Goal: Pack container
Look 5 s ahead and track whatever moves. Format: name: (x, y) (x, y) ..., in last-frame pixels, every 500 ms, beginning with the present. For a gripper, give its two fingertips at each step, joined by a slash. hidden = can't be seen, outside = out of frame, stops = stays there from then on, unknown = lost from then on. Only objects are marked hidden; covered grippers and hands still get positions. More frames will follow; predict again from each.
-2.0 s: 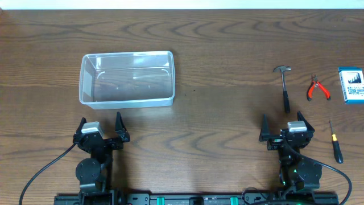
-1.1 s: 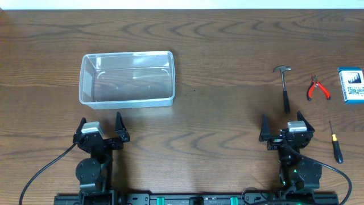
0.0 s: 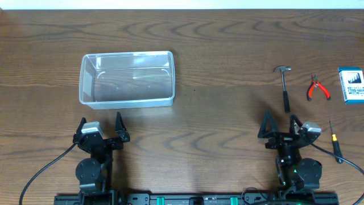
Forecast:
robot's left gripper: (89, 118)/(118, 113) (89, 118)/(118, 113) (89, 119)/(118, 113) (89, 119)/(118, 113) (89, 119)/(118, 113) (89, 118)/(118, 113) (90, 119)/(118, 113) (54, 103)/(89, 93) (27, 75)/(59, 62) (18, 74)/(47, 60) (28, 65)/(30, 64)
robot's right gripper: (267, 112)/(290, 115) (271, 108)/(290, 113) (266, 110)/(287, 112) (274, 86)/(306, 93) (257, 66)/(288, 70) (226, 66)/(258, 65) (204, 57)/(237, 52) (204, 59)/(236, 55) (203, 58)/(236, 55) (193, 62)/(223, 60) (188, 56)/(217, 54)

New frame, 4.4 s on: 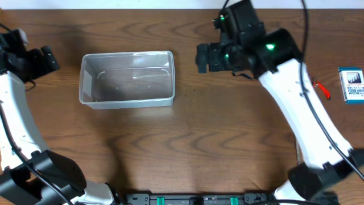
robot's left gripper: (23, 73)/(52, 60) (24, 67)/(34, 62) (43, 79)/(44, 78) (49, 79)/(50, 79) (59, 78)/(59, 78) (64, 76)/(65, 75) (65, 76)/(65, 76) (72, 75)/(72, 75) (74, 74)/(74, 74) (73, 75)/(74, 75) (78, 82)/(79, 82)
robot's right gripper: (196, 61)/(226, 59) (188, 56)/(217, 54) (198, 57)/(207, 56) (200, 58)/(206, 58) (202, 65)/(210, 63) (205, 69)/(207, 68) (199, 69)/(201, 69) (179, 70)/(188, 68) (180, 70)/(192, 67) (176, 74)/(189, 71) (175, 75)/(189, 73)

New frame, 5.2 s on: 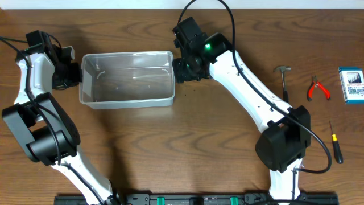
clear plastic container: (127, 80) (127, 80) (127, 80) (131, 80) (135, 79) (138, 79) (139, 79) (140, 79) (142, 73) (144, 65) (148, 61)
robot's left gripper: (78, 82)/(79, 82) (79, 82)/(79, 82) (79, 83)/(79, 83) (80, 83)/(81, 83) (85, 84)/(85, 84) (94, 84)/(94, 83) stops
robot's right gripper: (176, 77)/(189, 74) (175, 80)/(189, 78) (170, 82)/(184, 79) (171, 83)/(184, 80) (171, 85)/(185, 82) (171, 84)/(186, 81) (180, 80)/(195, 78) (184, 80)/(196, 79) (189, 81)/(191, 81) (189, 78)/(189, 78) (190, 56)/(190, 56)

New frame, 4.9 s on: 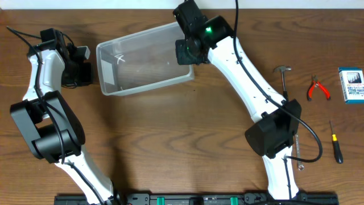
clear plastic container: (145, 59) (158, 67) (178, 76) (181, 76) (181, 84) (181, 86) (183, 85) (185, 83) (187, 84) (188, 86) (189, 87)
robot's right gripper: (188, 57)/(189, 57) (199, 64)/(199, 64) (220, 74)/(220, 74) (222, 72)/(222, 72) (224, 79)/(224, 79) (233, 85)/(233, 85) (232, 80)/(232, 80) (233, 86)/(233, 86) (234, 88)/(234, 88) (235, 91)/(235, 91) (235, 91)/(235, 91)

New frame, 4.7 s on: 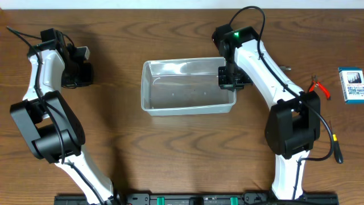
robot's left gripper: (91, 83)/(92, 83) (92, 84)/(92, 83) (92, 84)/(92, 84) (92, 85)/(92, 85) (92, 85)/(93, 85) (86, 85)/(98, 83) (79, 82)/(103, 78) (77, 77)/(101, 73) stops
robot's right gripper: (235, 90)/(235, 90) (235, 92)/(236, 92) (237, 95)/(237, 95) (237, 95)/(237, 95) (234, 89)/(245, 88) (237, 76)/(267, 78) (291, 73)/(326, 85) (299, 69)/(334, 81) (289, 66)/(324, 69) (274, 66)/(304, 63) (269, 70)/(298, 63)

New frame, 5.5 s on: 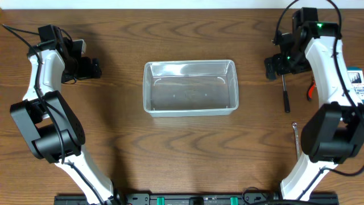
robot's right gripper: (268, 76)/(294, 70) (273, 70)/(301, 68) (271, 71)/(298, 70) (273, 70)/(299, 71) (271, 73)/(297, 73) (272, 72)/(297, 73) (270, 75)/(295, 76) stops

